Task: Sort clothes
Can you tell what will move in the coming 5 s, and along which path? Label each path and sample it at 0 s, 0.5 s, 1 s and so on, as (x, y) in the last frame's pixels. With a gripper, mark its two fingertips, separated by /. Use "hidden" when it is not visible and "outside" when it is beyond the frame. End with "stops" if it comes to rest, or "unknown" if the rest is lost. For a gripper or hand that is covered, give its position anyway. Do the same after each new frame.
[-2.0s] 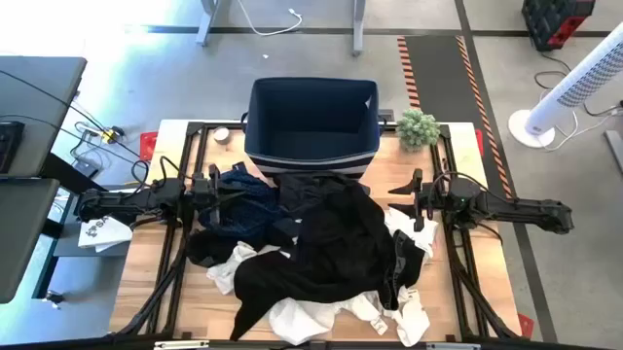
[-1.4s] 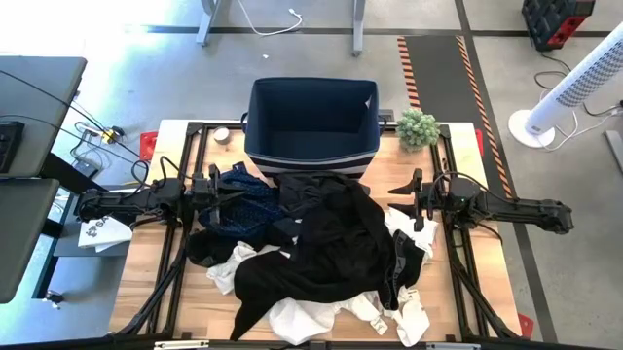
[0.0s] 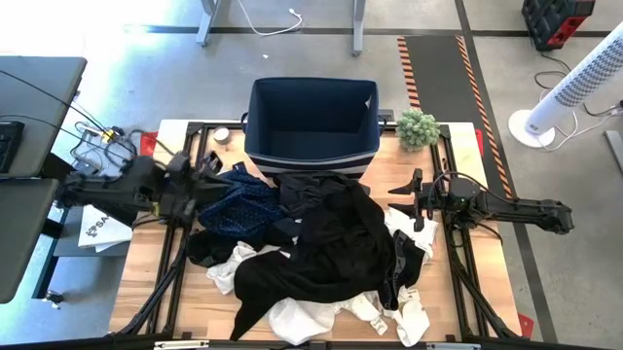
white shirt: (300, 297) (300, 297) (300, 298) (299, 298) (293, 293) (289, 260) (286, 185) (273, 119) (281, 99) (294, 107) (298, 115)
white textured garment: (368, 280) (368, 280) (368, 280) (367, 280) (363, 280) (358, 280) (351, 279) (345, 279) stops
long white sock: (368, 311) (368, 311) (368, 311) (367, 311) (362, 313) (358, 312) (355, 307) stops
large black garment: (321, 255) (321, 255) (321, 255) (321, 255) (318, 253) (320, 248) (328, 238) (330, 229) stops
slate blue garment: (287, 233) (287, 233) (287, 233) (287, 233) (286, 231) (285, 230) hidden (295, 252) stops
robot's left gripper: (239, 187)/(237, 190) (319, 208)/(318, 210) (298, 293)/(298, 295) (300, 320)/(294, 330) (301, 308)/(293, 319) (299, 289)/(299, 289) (291, 146)/(291, 147) outside outside (338, 59)/(338, 60) (317, 131)/(318, 134)

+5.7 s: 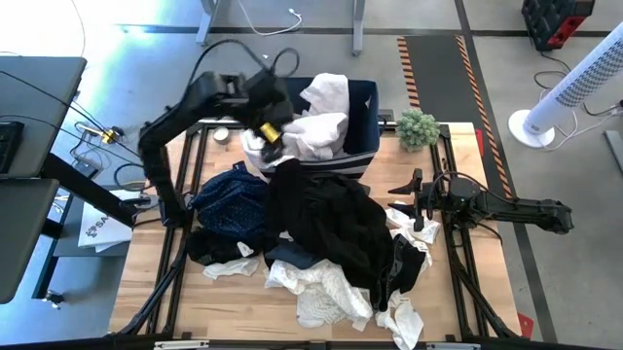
white shirt: (304, 126) (304, 128) (309, 120) (307, 120) (308, 122) (306, 125) (306, 125) (302, 122) (306, 118) (316, 121) (316, 130)
robot's left gripper: (282, 137)/(285, 150) (269, 166)/(269, 179) (279, 146)/(279, 147) (276, 135)/(277, 141) (275, 148)/(275, 151) (270, 151)/(271, 160) (262, 136)/(265, 144) (274, 131)/(275, 132) (306, 42)/(306, 42) (319, 132)/(320, 134) (314, 91)/(318, 97)

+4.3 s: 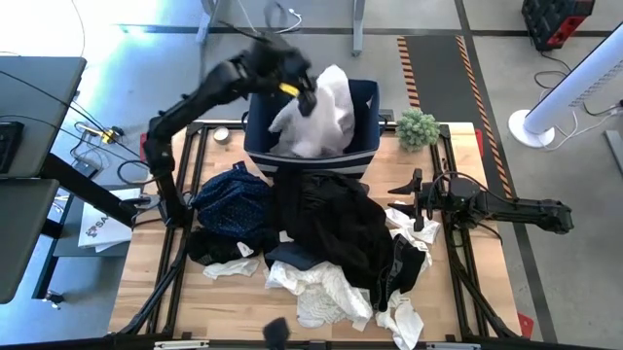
white shirt: (315, 117) (317, 126) (315, 134) stops
small white cloth: (413, 222) (413, 222) (413, 222) (413, 222) (413, 222) (413, 222) (413, 222) (413, 222) (414, 223) (401, 196) (363, 124)
robot's left gripper: (324, 92)/(324, 92) (319, 114)/(323, 119) (305, 118)/(309, 125) (265, 156)/(272, 163) (257, 173)/(264, 181) (253, 158)/(259, 168) (253, 162)/(259, 172) stops
robot's right gripper: (387, 204)/(387, 192) (387, 204)/(387, 192) (387, 204)/(387, 192) (387, 204)/(387, 192) (409, 184)/(403, 176) (448, 138)/(440, 135) (421, 178)/(430, 178) (410, 206)/(422, 204) (398, 215)/(407, 210) (399, 205)/(399, 205) (370, 110)/(370, 110)

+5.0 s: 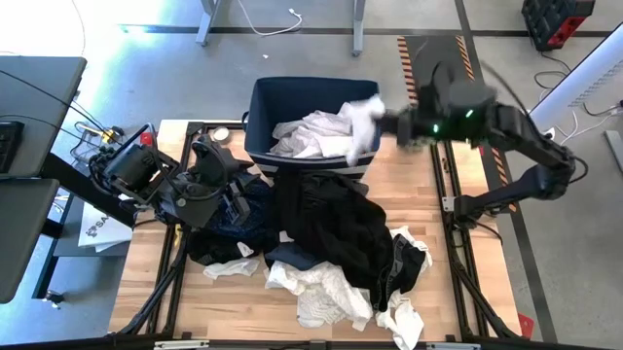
small white cloth: (363, 124) (347, 100) (336, 132) (336, 132) (336, 132) (336, 132) (336, 132) (336, 132) (336, 132) hidden hidden
white textured garment: (343, 279) (343, 279) (343, 279) (343, 279) (343, 279) (343, 279) (347, 274) (364, 203) (358, 153) (379, 149) (391, 174)
long white sock: (353, 305) (353, 305) (353, 305) (353, 305) (353, 305) (353, 305) (365, 299) (375, 273) (394, 243) (398, 243) hidden
small black garment: (400, 268) (400, 268) (400, 268) (400, 268) (400, 268) (399, 268) (403, 243) (416, 208) (411, 209) stops
slate blue garment: (295, 252) (295, 252) (295, 252) (295, 252) (295, 252) (295, 252) (297, 253) (322, 256) (326, 261) stops
robot's left gripper: (254, 163)/(259, 173) (254, 163)/(260, 173) (254, 163)/(259, 172) (253, 154)/(259, 164) (255, 162)/(260, 172) (255, 165)/(261, 175) (255, 165)/(261, 175) (258, 153)/(265, 163) (286, 121)/(293, 133) (358, 118)/(368, 143) (409, 156)/(408, 165)
robot's right gripper: (370, 110)/(370, 110) (351, 93)/(356, 92) (359, 168)/(365, 157) (397, 251)/(403, 238) (408, 236)/(417, 231) (394, 242)/(401, 240) (393, 200)/(393, 200) (374, 134)/(374, 134) (373, 61)/(373, 61) (375, 69)/(375, 69) (384, 85)/(384, 85)

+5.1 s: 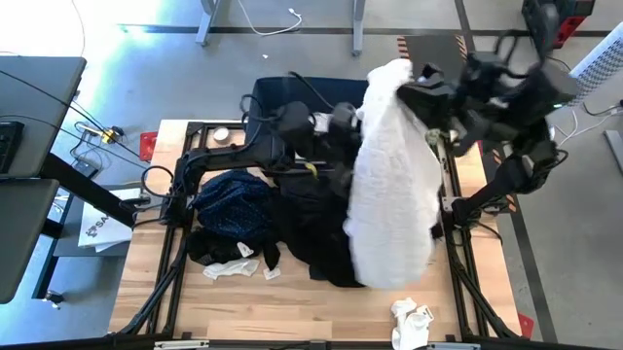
white textured garment: (392, 183) (340, 121) (325, 116) (321, 126) (317, 133) stops
crumpled white cloth: (411, 325) (411, 325) (411, 325) (411, 325) (411, 325) (411, 325) (411, 325) (411, 325) (412, 324) (399, 296) (366, 208)
robot's left gripper: (403, 158)/(402, 159) (348, 53)/(348, 53) (325, 16)/(325, 16) (311, 105)/(312, 106) (286, 111)/(291, 119) (300, 126)/(306, 133) (303, 131)/(311, 136) (304, 104)/(311, 112) (301, 118)/(306, 126) (303, 137)/(308, 147) (301, 137)/(305, 147)
robot's right gripper: (398, 82)/(398, 82) (420, 53)/(421, 51) (404, 103)/(410, 91) (398, 102)/(404, 93) (380, 117)/(390, 110) (379, 231)/(387, 221) (391, 271)/(403, 262) (400, 312)/(409, 302) (402, 313)/(405, 300) (405, 297)/(406, 295) (366, 180)/(366, 180)

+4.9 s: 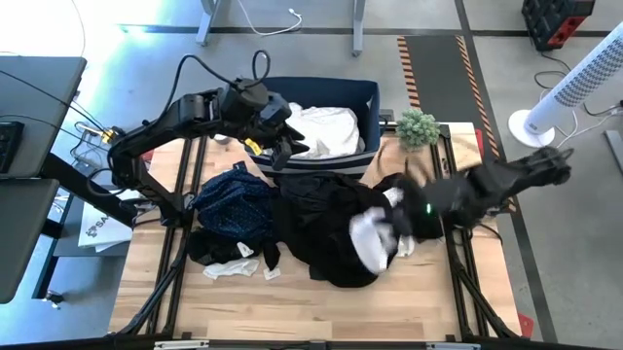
crumpled white cloth: (372, 239) (343, 85) (326, 123) stops
long white sock: (401, 244) (401, 244) (401, 244) (401, 244) (401, 244) (401, 244) (400, 245) (383, 194) (361, 131) (350, 92) (350, 116)
robot's left gripper: (303, 139)/(307, 149) (288, 130)/(291, 142) (272, 120)/(279, 129) (268, 129)/(277, 135) (270, 131)/(277, 142) (270, 131)/(277, 143) (269, 129)/(277, 139) stops
robot's right gripper: (372, 216)/(372, 215) (361, 79)/(361, 79) (354, 117)/(361, 112) (364, 136)/(370, 127) (397, 230)/(405, 225) (408, 248)/(420, 246) (406, 247)/(407, 247) (373, 239)/(373, 239) (351, 98)/(351, 98) (368, 62)/(369, 62) (352, 119)/(355, 117)

